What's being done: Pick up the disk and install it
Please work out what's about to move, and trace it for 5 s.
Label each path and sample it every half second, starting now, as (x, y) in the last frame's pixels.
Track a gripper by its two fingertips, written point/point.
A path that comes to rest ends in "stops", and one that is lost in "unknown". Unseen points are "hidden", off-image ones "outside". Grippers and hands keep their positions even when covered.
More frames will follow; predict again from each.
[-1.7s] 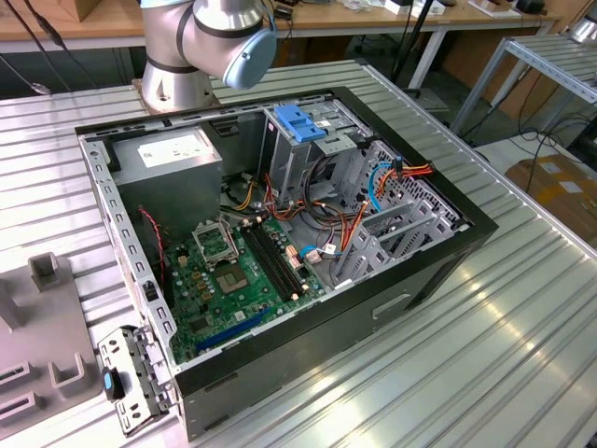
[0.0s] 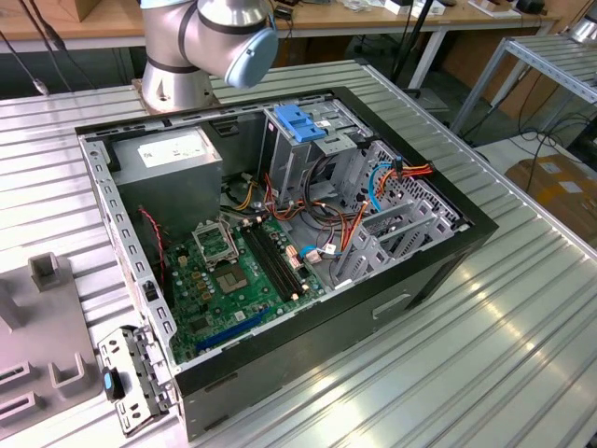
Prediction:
hard drive in blue caddy: hidden hidden (4, 147) (6, 134) (9, 120) (19, 106) (28, 92) (40, 81) (64, 78) (89, 75) (113, 72)
gripper: outside outside outside outside outside outside outside outside (12, 39)/(16, 56) (46, 37)/(52, 53) (76, 35)/(83, 51)

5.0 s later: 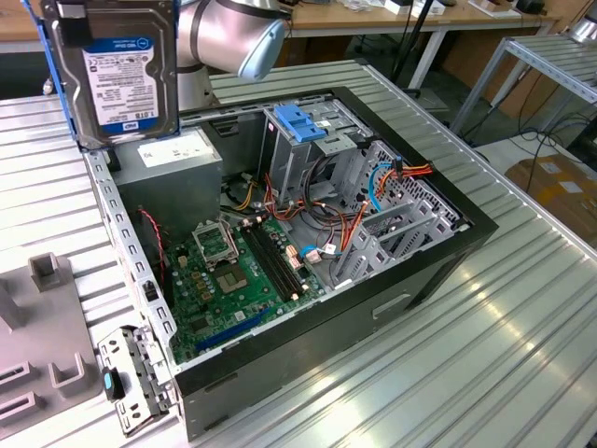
hard drive in blue caddy: (113, 72) (139, 70) (155, 70) (170, 73) (186, 79) (196, 83) (198, 84) (199, 85) (203, 90) (206, 94) (222, 98)
gripper: (76, 35)/(83, 51) (107, 33)/(115, 48) (125, 34)/(134, 48) (138, 38)/(147, 53) (154, 45)/(164, 60) (167, 50)/(178, 65) (168, 50)/(178, 65) (168, 50)/(179, 65) (170, 52)/(180, 67) (175, 60)/(186, 76) (185, 74)/(197, 91)

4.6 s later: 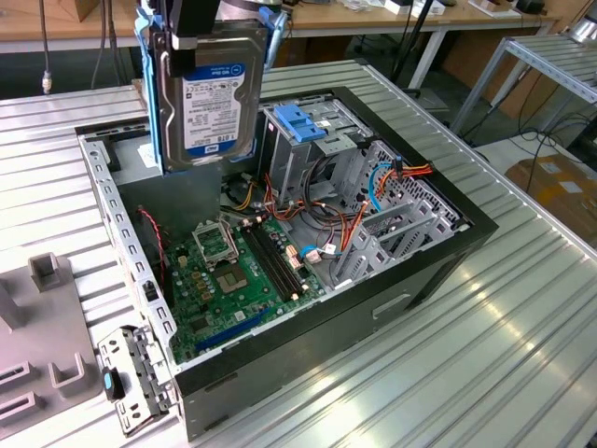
hard drive in blue caddy: (207, 95) (226, 98) (244, 102) (263, 105) (282, 108) (296, 108) (308, 106) (320, 104) (327, 111) (335, 120) (346, 131)
gripper: (176, 62)/(187, 78) (188, 77)/(200, 94) (204, 82)/(216, 98) (230, 79)/(243, 96) (257, 76)/(271, 92) (277, 74)/(291, 89) (296, 72)/(310, 86) (300, 71)/(315, 85) (304, 76)/(319, 90) (316, 88)/(332, 103) (326, 97)/(343, 113)

